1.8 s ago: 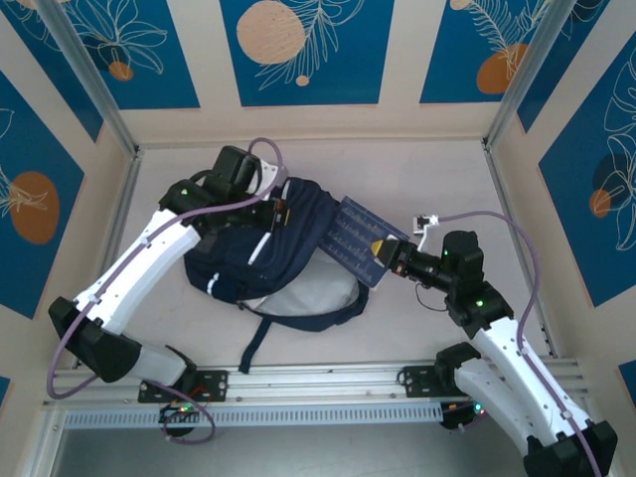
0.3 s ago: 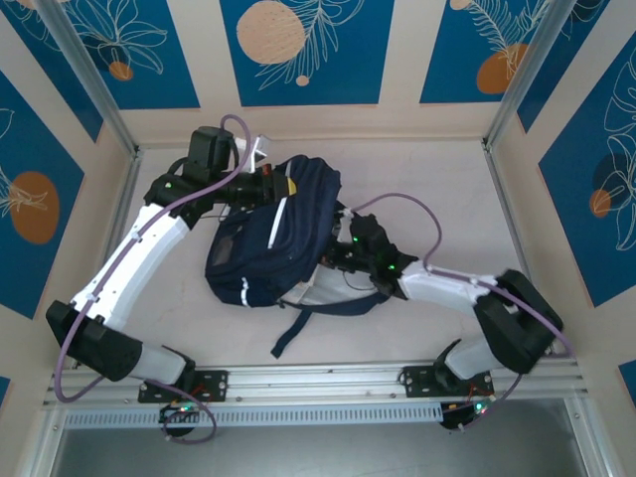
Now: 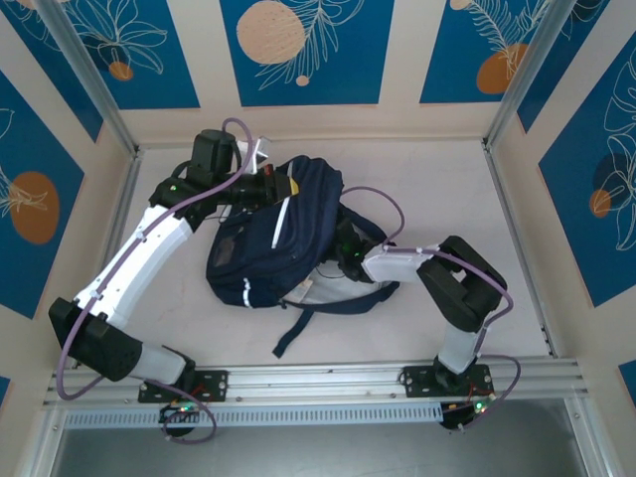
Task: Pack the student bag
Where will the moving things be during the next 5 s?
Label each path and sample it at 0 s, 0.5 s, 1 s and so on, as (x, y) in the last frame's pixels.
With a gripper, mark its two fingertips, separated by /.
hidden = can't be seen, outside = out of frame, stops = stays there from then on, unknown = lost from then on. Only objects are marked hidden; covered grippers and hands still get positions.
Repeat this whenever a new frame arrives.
robot's left gripper: (295, 189)/(295, 189) (294, 189)/(294, 189) (311, 194)/(311, 194) (317, 204)/(334, 199) (260, 254)/(281, 251) (245, 274)/(268, 269) (245, 278)/(267, 271) (245, 276)/(266, 269) (240, 271)/(262, 263) stops
robot's right gripper: (276, 239)/(281, 241) (307, 243)/(320, 247) (360, 252)/(369, 255) (361, 264)/(371, 266) (344, 301)/(344, 301) (345, 274)/(345, 274) (308, 290)/(322, 286) (307, 305)/(319, 305) (300, 300)/(312, 302) (303, 301)/(314, 303) (309, 299)/(310, 299)

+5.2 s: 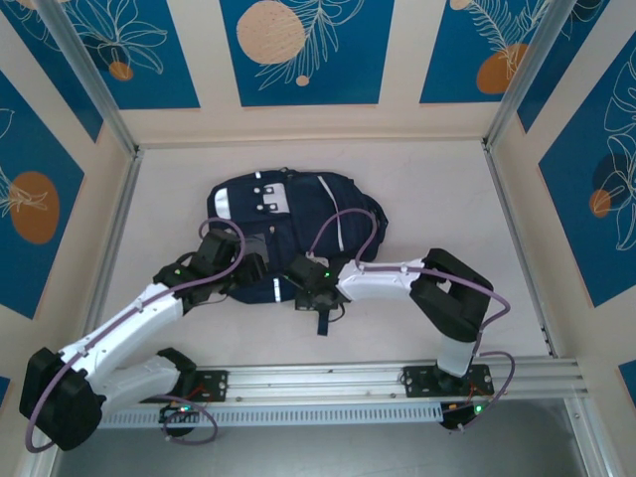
navy blue backpack: (292, 235) (292, 235) (293, 235) (297, 232) (292, 228) (290, 227) (290, 227) (289, 227) (284, 224) (278, 220) (275, 217)
robot's left gripper: (237, 274)/(259, 266) (235, 300)/(253, 285) (230, 297)/(248, 284) (223, 288)/(240, 273) (208, 280)/(226, 260) (233, 284)/(246, 266) (245, 272)/(245, 272) (241, 273)/(241, 273) (234, 272)/(234, 272) (220, 254)/(225, 249) (226, 283)/(239, 268)
robot's right gripper: (309, 299)/(310, 299) (319, 297)/(320, 297) (324, 296)/(325, 296) (330, 292)/(330, 292) (291, 298)/(291, 298) (285, 297)/(285, 297) (287, 297)/(287, 297) (299, 300)/(299, 300) (307, 300)/(307, 300) (288, 298)/(289, 298) (276, 292)/(276, 292)

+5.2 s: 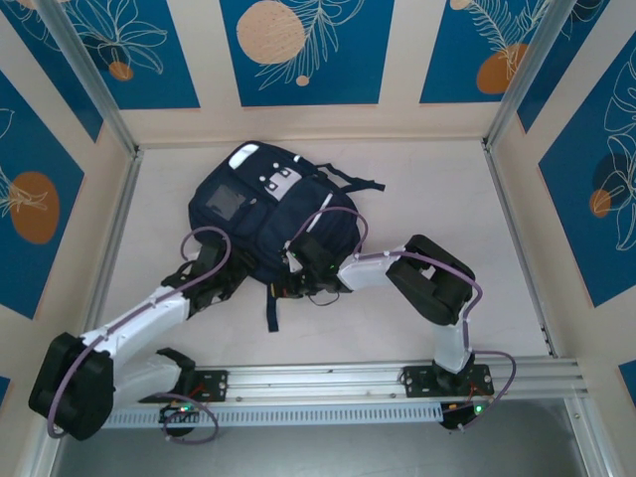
robot's left gripper: (235, 280)/(248, 264) (247, 276)/(254, 267) (250, 267)/(250, 267) (245, 264)/(245, 264) (248, 264)/(253, 259) (265, 267)/(280, 253) (273, 262)/(287, 250) (276, 256)/(279, 253) (275, 254)/(277, 253) stops
robot's right gripper: (275, 291)/(275, 291) (274, 290)/(274, 290) (277, 288)/(277, 288) (295, 291)/(295, 291) (301, 292)/(301, 292) (300, 292)/(300, 292) (299, 291)/(299, 291) (299, 291)/(299, 291) (306, 289)/(306, 289) (313, 289)/(313, 289) (323, 287)/(323, 287)

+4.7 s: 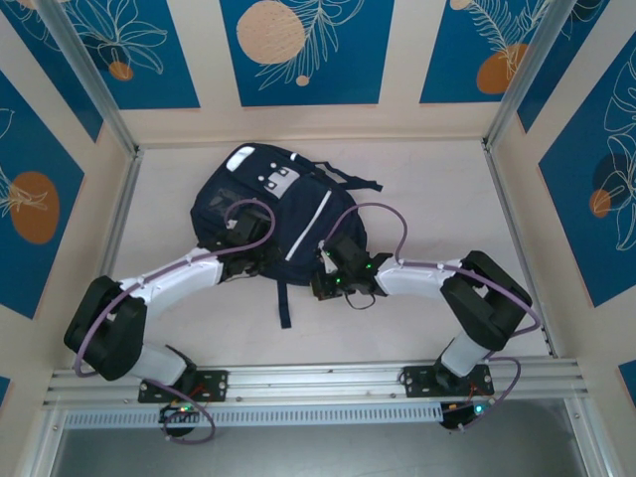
navy blue backpack: (278, 216) (278, 216) (277, 219) (272, 222) (268, 223) (268, 223) (268, 223) (268, 223) (268, 223) (267, 221) (263, 220)
robot's left gripper: (271, 253)/(273, 252) (273, 252)/(274, 251) (267, 248)/(268, 248) (232, 239)/(244, 237) (229, 287)/(243, 275) (237, 290)/(247, 278) (245, 287)/(245, 287) (244, 285)/(244, 285) (242, 284)/(242, 284) (237, 282)/(237, 282) (208, 263)/(219, 252)
robot's right gripper: (316, 288)/(316, 288) (330, 285)/(330, 285) (321, 293)/(321, 293) (278, 303)/(278, 303) (264, 301)/(264, 301) (262, 302)/(263, 302) (262, 304)/(262, 304) (272, 306)/(272, 306) (284, 303)/(284, 303) (297, 298)/(298, 298) (269, 303)/(269, 303)

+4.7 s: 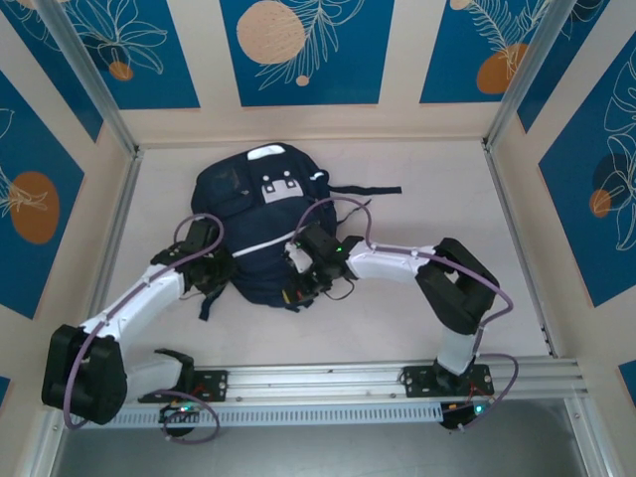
robot's left gripper: (228, 275)/(228, 275) (214, 276)/(226, 263) (226, 291)/(237, 278) (233, 285)/(234, 285) (231, 284)/(231, 284) (215, 280)/(225, 272) (222, 290)/(236, 276) (228, 292)/(240, 280) (230, 289)/(236, 282) (232, 288)/(239, 281) (228, 287)/(239, 276)
robot's right gripper: (289, 299)/(289, 299) (264, 302)/(264, 302) (262, 303)/(262, 303) (268, 301)/(268, 301) (288, 293)/(288, 293) (274, 296)/(274, 296) (261, 297)/(261, 297) (261, 297)/(261, 297) (269, 298)/(269, 298) (281, 292)/(281, 292) (278, 293)/(278, 293)

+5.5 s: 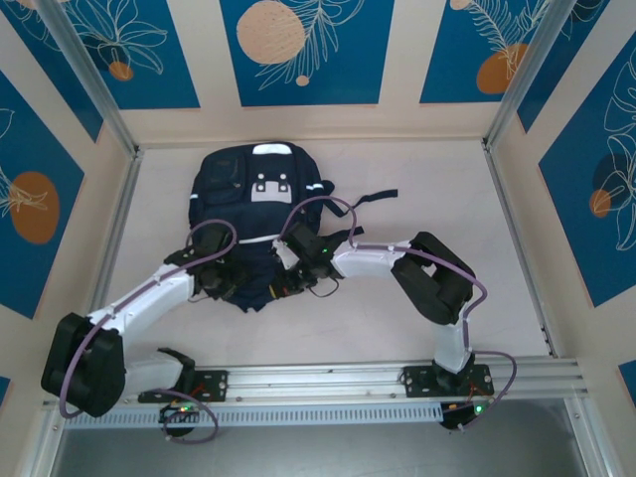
navy blue backpack: (254, 219) (254, 219) (254, 219) (254, 221) (250, 226) (240, 223) (240, 223) (243, 224) (260, 231) (276, 237) (275, 237)
robot's left gripper: (234, 287)/(243, 279) (239, 282)/(239, 282) (236, 275)/(236, 275) (233, 276)/(233, 276) (214, 284)/(217, 282) (204, 290)/(220, 275) (208, 295)/(222, 281) (228, 280)/(228, 280) (273, 285)/(273, 285) (257, 291)/(257, 291) (231, 302)/(251, 290)
robot's right gripper: (275, 293)/(275, 293) (274, 294)/(274, 294) (277, 288)/(277, 288) (281, 285)/(282, 285) (281, 294)/(281, 294) (256, 296)/(256, 296) (254, 297)/(254, 297) (268, 294)/(268, 294) (307, 297)/(307, 297) (293, 313)/(293, 313) (277, 313)/(277, 313)

